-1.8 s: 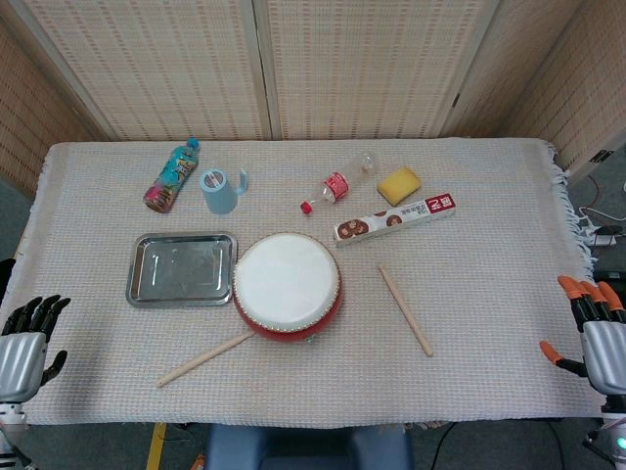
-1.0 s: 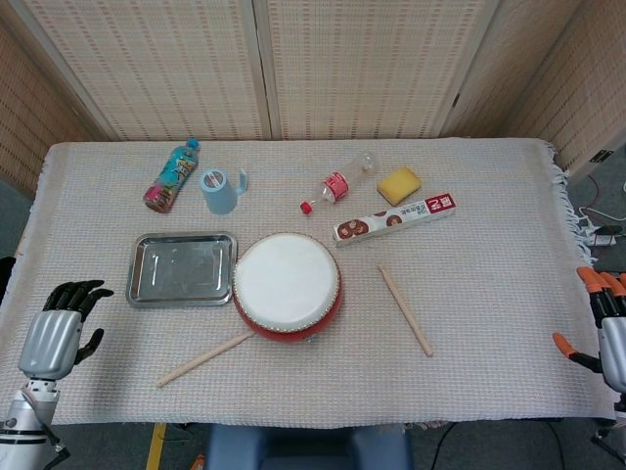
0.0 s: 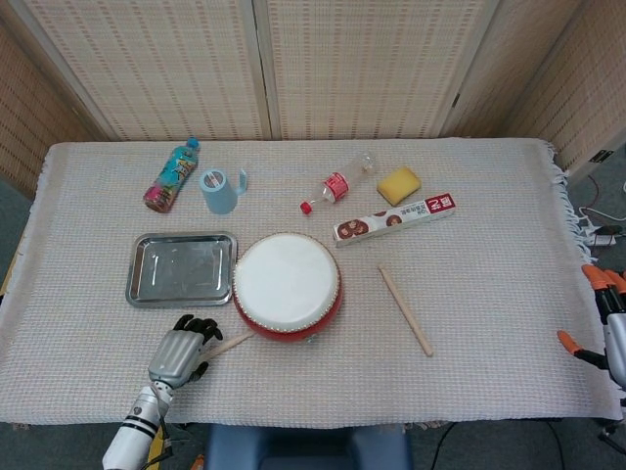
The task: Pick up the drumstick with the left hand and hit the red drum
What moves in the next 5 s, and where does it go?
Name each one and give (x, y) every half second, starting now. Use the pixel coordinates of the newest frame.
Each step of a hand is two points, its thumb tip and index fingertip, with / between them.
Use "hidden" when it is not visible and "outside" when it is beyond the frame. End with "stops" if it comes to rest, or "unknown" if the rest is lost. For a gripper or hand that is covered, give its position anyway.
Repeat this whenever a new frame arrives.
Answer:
wooden drumstick: (206, 358) (206, 358) (206, 359) (205, 361) (204, 361) (205, 360) (208, 353) (198, 337) (174, 321) (157, 314) (152, 309)
left hand: (206, 364)/(221, 338) (215, 362)/(230, 335) (217, 358)/(230, 336) (216, 362)/(229, 346) (219, 361)/(232, 348) (223, 361)/(233, 351) (222, 361)/(232, 355) (208, 348)/(215, 338) (181, 328)/(187, 308) (157, 318)/(168, 295) (153, 313)/(165, 292)
right hand: (560, 333)/(584, 266) (557, 332)/(579, 266) (557, 334)/(580, 267) (557, 335)/(580, 269) (558, 336)/(584, 270) (559, 337)/(584, 270) (557, 337)/(582, 270) (551, 336)/(575, 269) (547, 338)/(569, 270) (548, 339)/(571, 271) (551, 338)/(576, 270)

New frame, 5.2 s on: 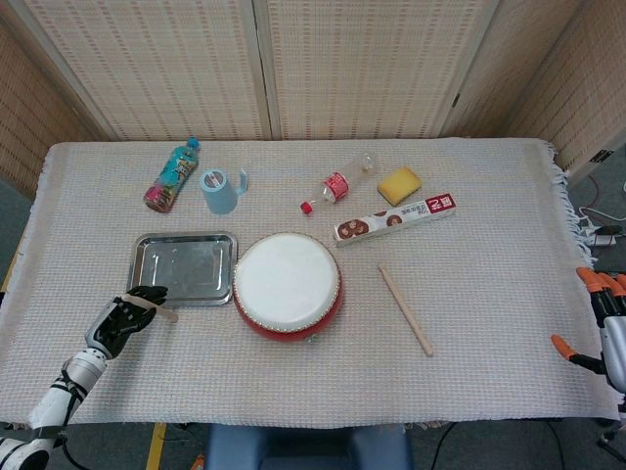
wooden drumstick: (151, 306) (144, 301) (157, 299) (179, 299) (159, 297) (145, 303) (148, 312) (163, 314) (167, 315) (167, 318) (161, 321)
left hand: (155, 309)/(166, 290) (161, 299)/(174, 294) (174, 294)/(185, 301) (187, 292)/(193, 307) (171, 292)/(183, 308) (164, 298)/(176, 313) (169, 307)/(181, 322) (181, 315)/(192, 332) (182, 319)/(192, 338) (183, 324)/(191, 343) (185, 327)/(186, 348)

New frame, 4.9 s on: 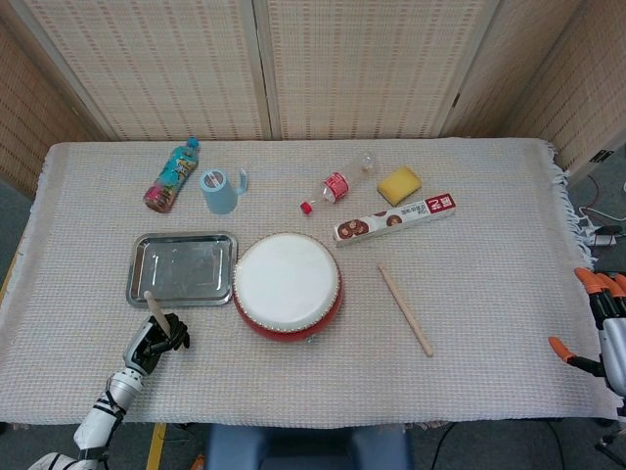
wooden drumstick: (162, 321) (158, 322) (155, 324) (161, 323) (161, 324) (181, 297) (210, 274) (238, 262) (238, 254) (234, 257) (233, 255)
left hand: (184, 327)/(188, 347) (188, 329)/(178, 353) (195, 338)/(178, 355) (193, 337)/(181, 356) (189, 334)/(177, 353) (181, 303)/(183, 301) (195, 276)/(205, 261) (226, 264)/(234, 248) (226, 258)/(235, 243) (221, 260)/(232, 244) (221, 258)/(231, 243)
right hand: (551, 339)/(576, 269) (551, 337)/(577, 268) (552, 338)/(579, 268) (551, 338)/(578, 269) (554, 334)/(581, 265) (550, 328)/(575, 259) (546, 325)/(569, 255) stops

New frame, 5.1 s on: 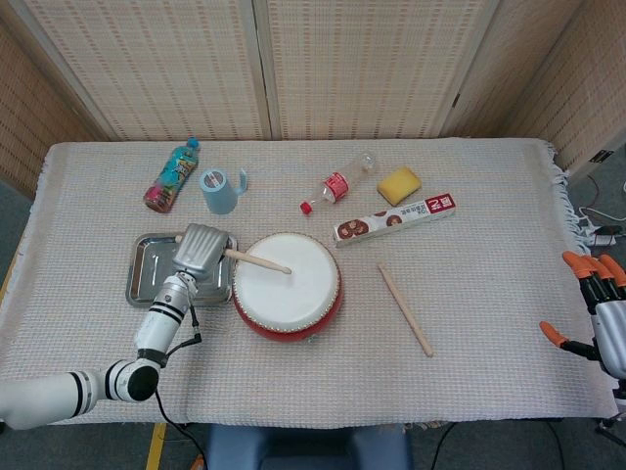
wooden drumstick: (233, 255) (235, 247) (235, 260) (233, 251) (234, 248) (233, 255) (231, 252) (229, 253) (211, 245) (184, 226) (179, 236)
left hand: (221, 258)/(231, 243) (218, 256)/(229, 239) (221, 264)/(232, 249) (220, 256)/(230, 241) (218, 256)/(229, 240) (220, 258)/(230, 244) (217, 258)/(227, 242) (215, 259)/(225, 244) (200, 250)/(207, 235) (173, 235)/(176, 220) (167, 243)/(170, 229)

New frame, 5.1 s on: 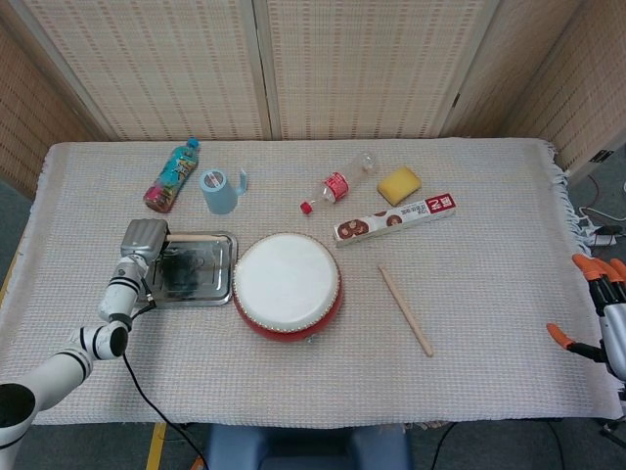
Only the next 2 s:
wooden drumstick: (178, 238) (185, 239) (185, 237) (188, 244) (190, 249)
left hand: (165, 245)/(169, 231) (171, 247)/(180, 231) (171, 247)/(178, 203) (169, 252)/(175, 202) (152, 247)/(152, 193)

